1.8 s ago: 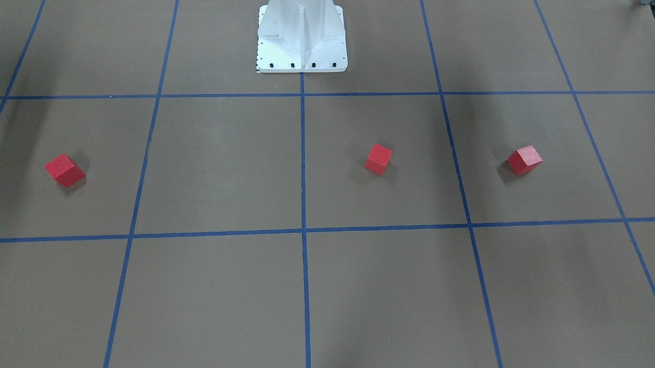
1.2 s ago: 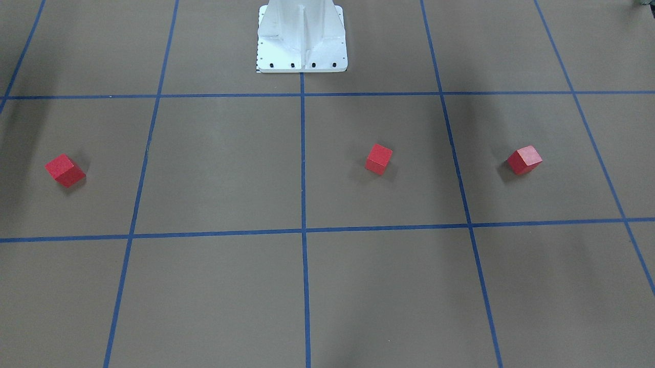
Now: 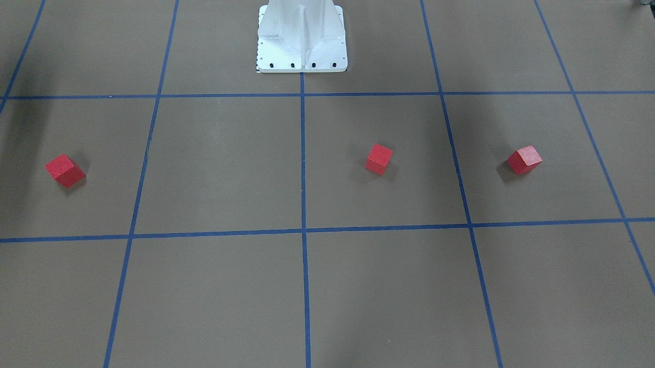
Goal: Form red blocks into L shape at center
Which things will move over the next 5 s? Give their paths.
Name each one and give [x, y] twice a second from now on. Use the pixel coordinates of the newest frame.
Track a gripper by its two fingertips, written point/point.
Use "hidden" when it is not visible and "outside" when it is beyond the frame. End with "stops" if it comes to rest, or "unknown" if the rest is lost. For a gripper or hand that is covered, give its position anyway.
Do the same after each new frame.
robot's left gripper: outside [622, 178]/[580, 157] [501, 195]/[463, 178] [434, 182]/[399, 165] [403, 169]/[370, 153] [399, 167]/[367, 153] [392, 161]/[362, 147] [387, 159]/[357, 145] [389, 162]/[359, 148] [393, 166]/[362, 153] [390, 169]/[361, 156]

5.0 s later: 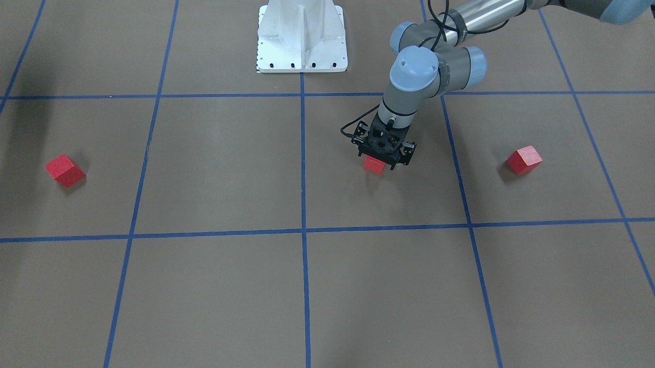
red block: [376, 159] [376, 159] [362, 168] [347, 177] [333, 185] [326, 189] [319, 191] [314, 193] stops
robot's left gripper: [390, 169]/[361, 156] [388, 170]/[361, 158] [387, 159]/[368, 152] [383, 153]/[360, 149] [345, 185]/[322, 186] [335, 208]/[313, 211] [329, 204]/[308, 206] [324, 198]/[303, 199] [323, 197]/[302, 198] stops

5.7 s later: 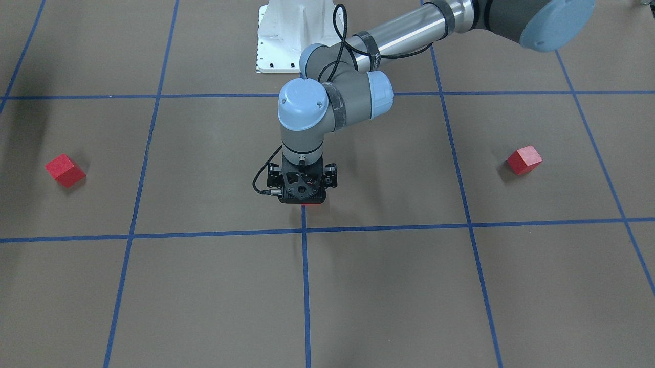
red block: [65, 171] [65, 171] [65, 171] [65, 171] [65, 171] [65, 171] [65, 171] [65, 171] [68, 173] [102, 183] [152, 181]
robot's left gripper: [321, 193]/[283, 192] [357, 181]/[313, 175] [412, 155]/[370, 146] [454, 161]/[411, 149] stops
robot's right gripper: outside outside [9, 144]/outside [40, 148]/outside [60, 153]/[22, 172] [72, 160]/[35, 179] [74, 165]/[39, 182] [78, 164]/[47, 181] [75, 168]/[55, 178] [104, 180]/[82, 188] [175, 186]/[152, 192]

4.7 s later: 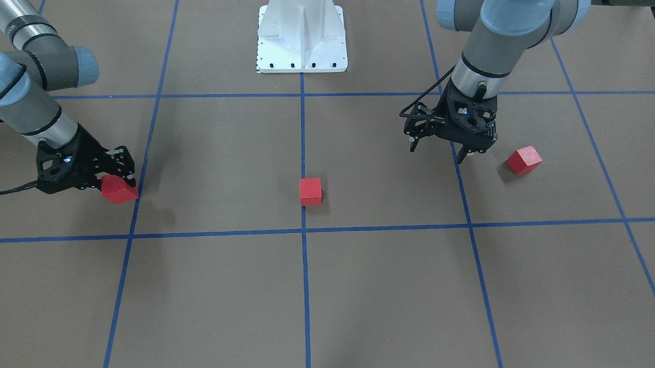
red block: [119, 188] [185, 175] [251, 162] [278, 158] [297, 157] [308, 157] [308, 158] [309, 161] [309, 163] stops
robot's right gripper: [134, 186]/[112, 193] [212, 181]/[189, 186] [269, 162]/[246, 163] [311, 158]/[289, 158] [318, 160]/[297, 159] [318, 158]/[297, 157] [317, 159]/[296, 159] [316, 165]/[295, 165] stops

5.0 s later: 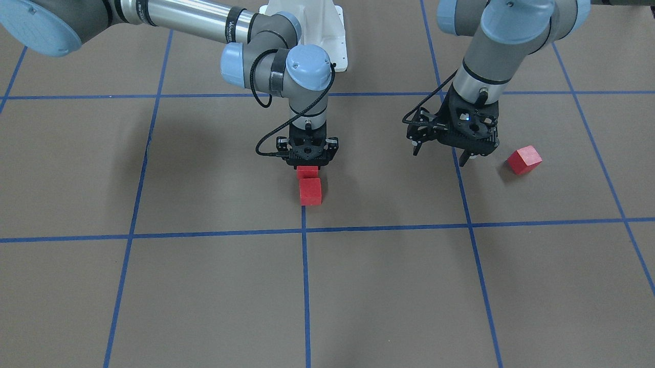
robot's left gripper: [459, 164]/[417, 154] [459, 164]/[417, 154] [459, 165]/[417, 154] [459, 165]/[417, 155] [459, 166]/[417, 156] [459, 166]/[418, 156] [460, 166]/[418, 156] [460, 166]/[418, 156] [460, 166]/[418, 156] [460, 166]/[418, 156] [474, 163]/[433, 154]
robot's right gripper: [316, 169]/[296, 169] [316, 169]/[296, 169] [317, 170]/[297, 170] [318, 171]/[298, 170] [318, 172]/[298, 171] [318, 172]/[298, 172] [318, 172]/[298, 172] [319, 172]/[298, 171] [327, 168]/[293, 168] [333, 162]/[296, 163] [302, 182]/[260, 184]

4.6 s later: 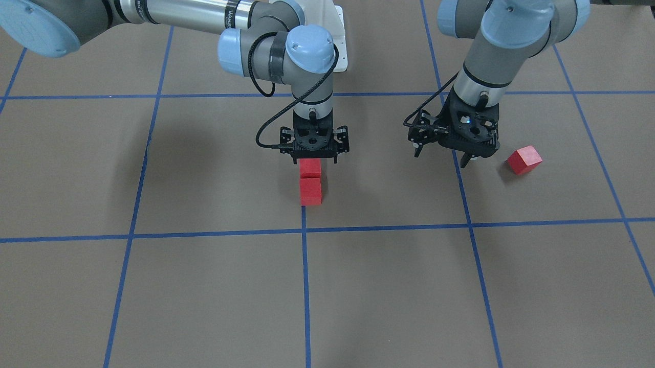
robot's left gripper: [460, 166]/[418, 156] [483, 163]/[442, 153] [533, 159]/[494, 149] [573, 156]/[536, 139] [562, 158]/[526, 137] [553, 153]/[522, 129] [547, 158]/[521, 133] [541, 161]/[518, 135] [542, 169]/[519, 143] [541, 171]/[518, 145] [533, 170]/[513, 147]
robot's right gripper: [330, 164]/[293, 165] [287, 189]/[244, 192] [200, 206]/[153, 214] [167, 207]/[119, 219] [162, 204]/[113, 216] stops

